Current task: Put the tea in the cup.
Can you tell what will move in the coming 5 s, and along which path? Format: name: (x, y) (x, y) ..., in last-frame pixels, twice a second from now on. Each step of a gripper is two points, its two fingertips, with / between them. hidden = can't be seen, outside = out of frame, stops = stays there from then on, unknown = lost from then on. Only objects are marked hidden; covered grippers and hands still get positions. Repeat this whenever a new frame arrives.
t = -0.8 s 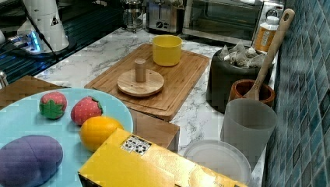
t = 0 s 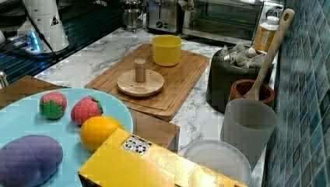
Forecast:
tea bag: (187, 5) (178, 12) (171, 20) (167, 31) hidden hidden hidden hidden hidden hidden hidden
black robot gripper: (185, 1)/(187, 2) (176, 8)/(178, 9) (169, 17)/(172, 18) (166, 28)/(169, 29) (165, 29)/(173, 31) (164, 27)/(177, 31) stops

